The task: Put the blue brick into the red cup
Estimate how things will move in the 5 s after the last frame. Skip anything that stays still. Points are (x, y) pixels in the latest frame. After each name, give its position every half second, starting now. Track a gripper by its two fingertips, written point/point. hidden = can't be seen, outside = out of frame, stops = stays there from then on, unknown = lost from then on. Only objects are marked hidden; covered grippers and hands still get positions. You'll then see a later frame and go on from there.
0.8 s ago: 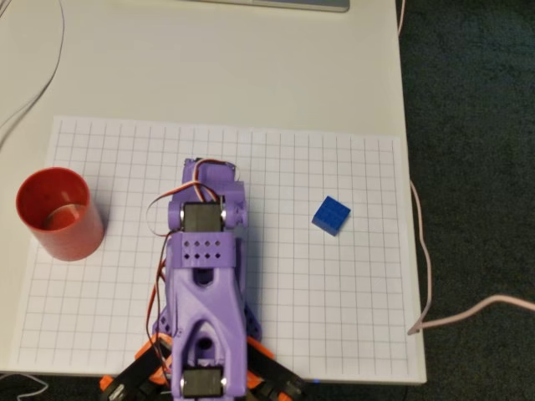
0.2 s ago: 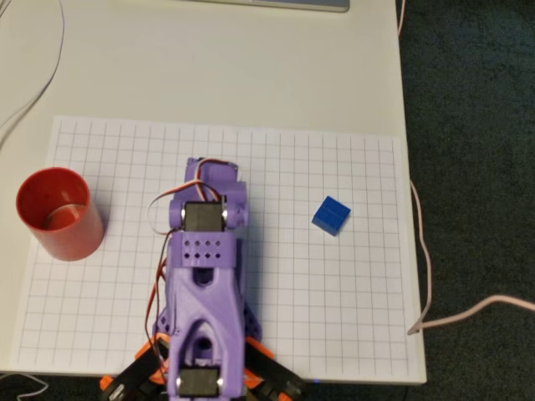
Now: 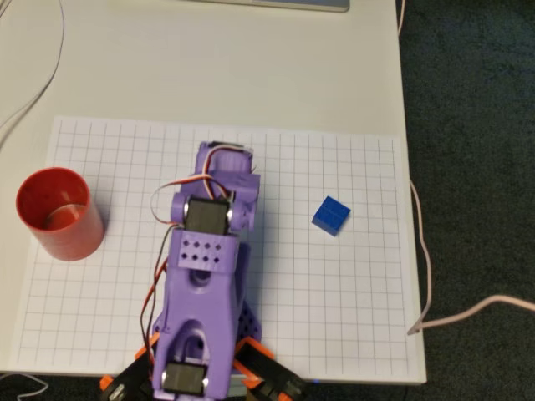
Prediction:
gripper: (232, 158)/(232, 158) (298, 148)/(298, 148) (317, 190)/(317, 190) (323, 209)/(323, 209) (311, 221)/(327, 181) (317, 235)/(335, 197) (344, 213)/(356, 196) (294, 74)/(301, 52) (84, 140)/(76, 116) (62, 217)/(51, 195) (44, 206)/(31, 181)

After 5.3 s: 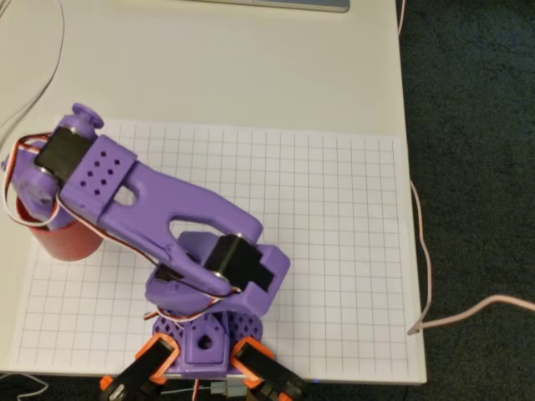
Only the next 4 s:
gripper: (42, 211)/(26, 185) (44, 209)/outside (45, 200)/(43, 196) (127, 83)/(127, 83) (251, 25)/(251, 25) (214, 92)/(214, 92) (209, 154)/(209, 154) stops

